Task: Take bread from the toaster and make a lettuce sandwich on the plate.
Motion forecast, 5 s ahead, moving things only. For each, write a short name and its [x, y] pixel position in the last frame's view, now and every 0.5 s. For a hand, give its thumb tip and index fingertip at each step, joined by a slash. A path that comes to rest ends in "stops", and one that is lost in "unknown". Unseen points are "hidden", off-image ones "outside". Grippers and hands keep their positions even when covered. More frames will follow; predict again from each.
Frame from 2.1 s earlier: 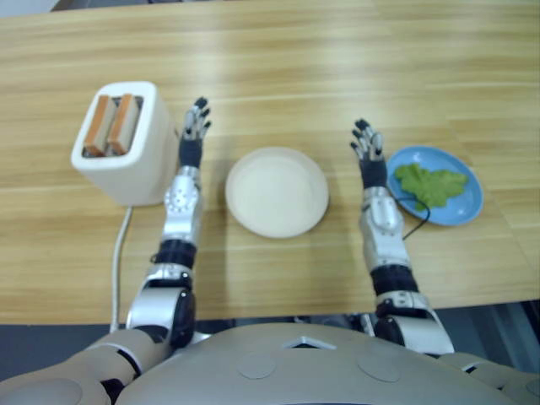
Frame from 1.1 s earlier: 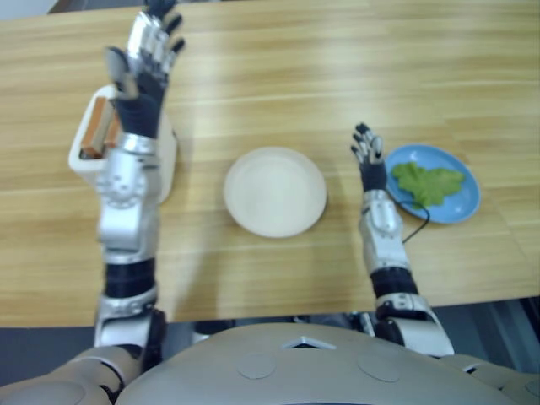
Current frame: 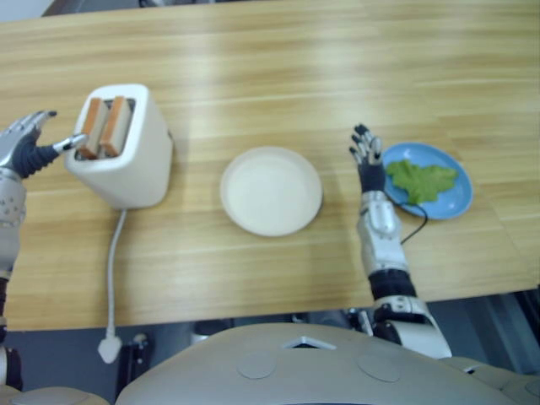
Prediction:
white bread slice: [98, 127] [98, 127] [97, 127] [94, 120] [70, 99] [107, 97] [219, 128] [273, 152] [276, 168] [279, 185] [279, 190]
left robot hand: [86, 138]/[56, 113] [102, 142]/[70, 113] [107, 148]/[73, 120] [99, 140]/[80, 118] [62, 99]/[43, 79] [89, 80]/[73, 63] [204, 108]/[194, 91] [259, 129]/[253, 108] [263, 146]/[256, 113] [267, 162]/[260, 119] [259, 159]/[257, 123]
right robot hand: [377, 139]/[360, 126] [376, 140]/[360, 128] [376, 143]/[360, 130] [376, 144]/[360, 132] [374, 145]/[358, 134] [380, 144]/[364, 133] [395, 140]/[378, 129] [398, 137]/[381, 125] [391, 137]/[375, 120] [384, 136]/[369, 115] [388, 149]/[381, 124]

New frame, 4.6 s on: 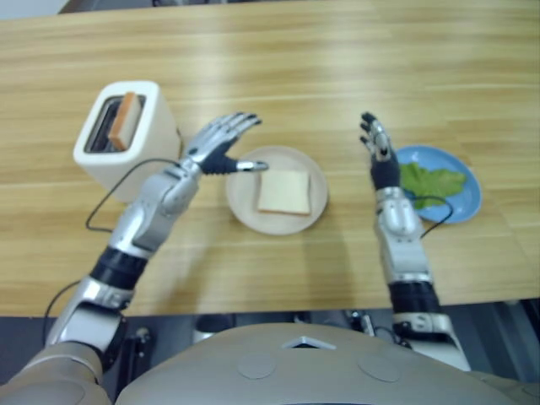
green lettuce leaf: [426, 183] [423, 181] [420, 179] [418, 177] [421, 178] [428, 180] [431, 160] [412, 126] [295, 163] [276, 181] [275, 187]
blue plate: [429, 183] [427, 181] [424, 178] [422, 176] [428, 174] [437, 171] stops
left robot hand: [267, 166]/[261, 121] [256, 157]/[255, 124] [245, 147]/[250, 128] [235, 139]/[246, 131] [234, 141]/[245, 134] [233, 143]/[244, 136] stops
right robot hand: [382, 136]/[367, 114] [389, 154]/[387, 127] [397, 173]/[406, 141] [402, 189]/[421, 153] [411, 185]/[421, 158] [426, 175]/[425, 158] [433, 159]/[432, 142] [420, 134]/[417, 118] [301, 169]/[297, 154] [283, 187]/[278, 171] [274, 199]/[274, 165]

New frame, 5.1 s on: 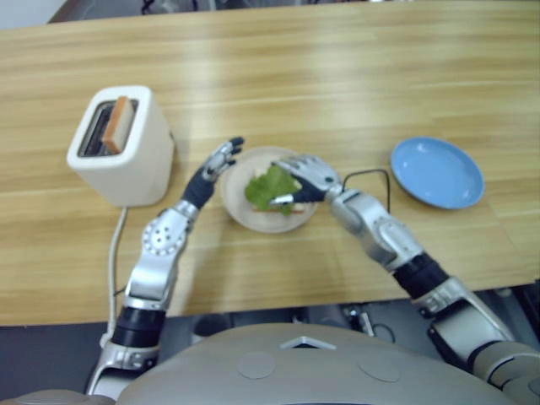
white bread slice: [121, 126] [121, 126] [121, 126] [121, 126] [122, 125] [129, 108] [181, 71] [251, 117] [282, 159] [282, 175] [281, 179]
blue plate: [438, 172] [438, 172] [438, 172] [438, 172] [438, 172] [440, 174] [443, 177] [443, 177] [445, 179] [447, 182] [448, 183]
left robot hand: [231, 145]/[241, 138] [193, 110]/[207, 101] [104, 86]/[80, 37] [132, 137]/[101, 118] [127, 138]/[105, 119] [121, 116]/[105, 95] [152, 61]/[134, 27] [227, 98]/[216, 74] [264, 138]/[257, 124] [268, 155]/[262, 143] [267, 160]/[260, 149]
right robot hand: [271, 202]/[273, 163] [321, 162]/[333, 113] [331, 155]/[349, 106] [330, 159]/[349, 112] [330, 162]/[349, 116] [330, 165]/[350, 120] [347, 160]/[370, 121] [387, 140]/[416, 103] [388, 134]/[417, 96] [359, 142]/[382, 102] [297, 195]/[304, 152]

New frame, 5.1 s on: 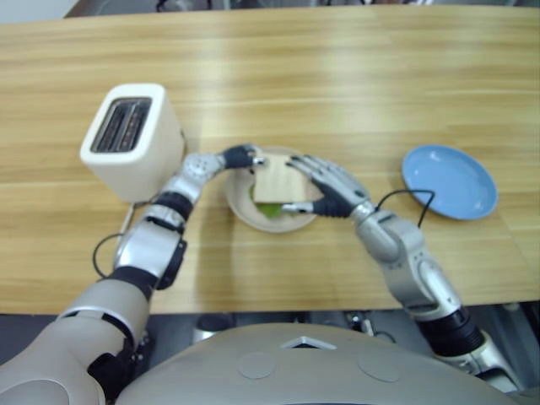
white bread slice: [279, 190] [278, 192] [271, 200] [261, 202] [254, 205] [254, 205] [254, 205] [254, 205] [255, 201] [256, 169] [261, 149]
white bread slice: [281, 179] [281, 185] [273, 193] [261, 198] [255, 198] [255, 198] [255, 198] [255, 198] [257, 194] [258, 163] [263, 141]
green lettuce leaf: [278, 192] [277, 194] [268, 198] [256, 201] [249, 203] [249, 203] [249, 203] [249, 203] [250, 199] [252, 168] [257, 146]
beige plate: [273, 191] [272, 192] [266, 195] [256, 198] [249, 200] [249, 200] [249, 200] [249, 200] [250, 196] [252, 167] [257, 145]
left robot hand: [267, 160]/[260, 149] [270, 166]/[264, 155] [268, 169]/[262, 158] [268, 156]/[263, 139] [257, 106]/[260, 60] [213, 106]/[224, 62] [181, 179]/[195, 159] [185, 243]/[196, 236] [194, 244]/[203, 237] [211, 209]/[218, 200] [232, 189]/[235, 179]
right robot hand: [283, 208]/[286, 164] [281, 212]/[284, 173] [270, 233]/[270, 191] [256, 253]/[251, 205] [253, 252]/[247, 201] [271, 222]/[266, 158] [314, 229]/[310, 193] [313, 270]/[305, 257] [290, 270]/[280, 262] [288, 216]/[280, 205] [295, 192]/[289, 180]

